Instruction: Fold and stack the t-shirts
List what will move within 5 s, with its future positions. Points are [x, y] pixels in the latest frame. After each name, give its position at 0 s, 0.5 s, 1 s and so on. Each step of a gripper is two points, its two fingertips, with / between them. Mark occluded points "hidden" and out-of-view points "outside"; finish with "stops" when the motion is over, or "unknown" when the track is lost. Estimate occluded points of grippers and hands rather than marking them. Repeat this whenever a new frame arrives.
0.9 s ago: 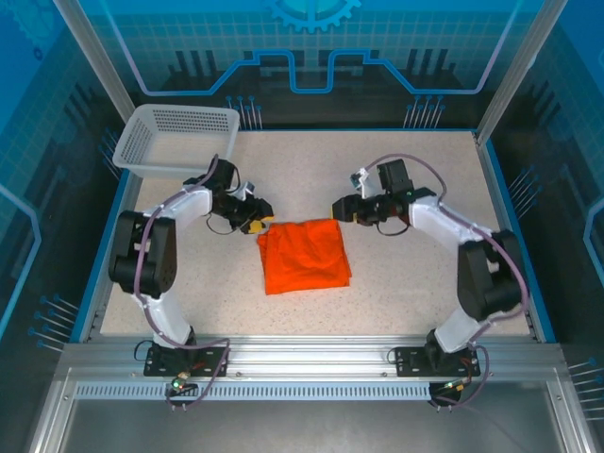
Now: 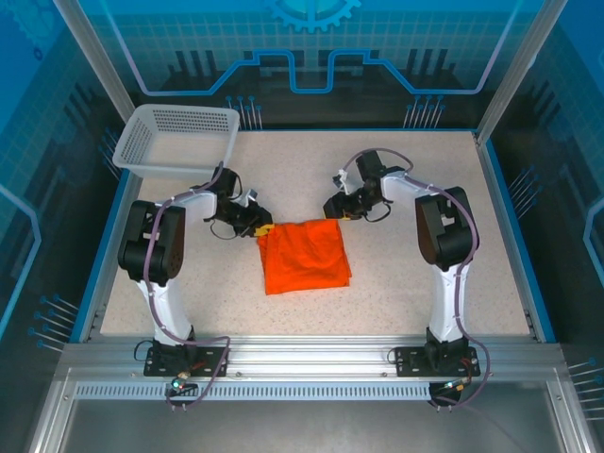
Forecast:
orange folded t-shirt: [304, 256] [304, 256] [301, 258] [300, 257] [301, 256] [303, 254] [304, 255] [304, 251] [312, 242] [321, 236] [366, 210]
robot's left gripper: [262, 227]/[266, 224] [262, 223]/[262, 223] [242, 237]/[242, 237] [232, 207]/[245, 199] [259, 258]/[268, 255] [230, 267]/[242, 262] [280, 227]/[287, 223] [242, 253]/[259, 245] [228, 234]/[256, 218] [217, 254]/[246, 238] [198, 260]/[230, 244]
robot's right gripper: [324, 215]/[333, 216] [327, 216]/[327, 216] [324, 220]/[325, 220] [326, 205]/[339, 212] [311, 254]/[317, 256] [314, 248]/[328, 256] [309, 214]/[314, 217] [316, 213]/[325, 219] [332, 220]/[355, 228] [339, 229]/[342, 230] [410, 177]/[410, 177]

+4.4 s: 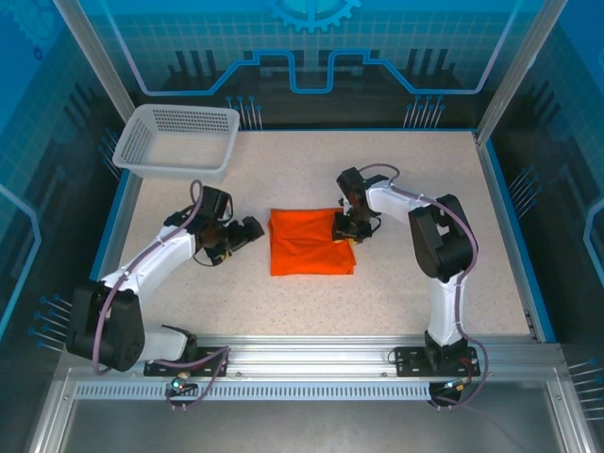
orange folded t-shirt: [311, 242] [357, 215] [402, 188] [440, 167] stops
robot's left gripper: [218, 246]/[247, 230] [204, 259]/[235, 243] [190, 261]/[224, 245] [196, 246]/[230, 233] [198, 246]/[231, 232] [196, 217]/[229, 199] [126, 255]/[157, 230] [141, 254]/[171, 236] [158, 219]/[189, 204] [178, 222]/[210, 215] [176, 212]/[208, 203]
robot's right gripper: [337, 239]/[345, 240] [386, 187]/[387, 187] [435, 171]/[437, 171] [468, 167]/[472, 168] [459, 161]/[477, 162] [460, 161]/[492, 171] [421, 200]/[455, 210] [410, 223]/[443, 227] [399, 206]/[431, 207] stops

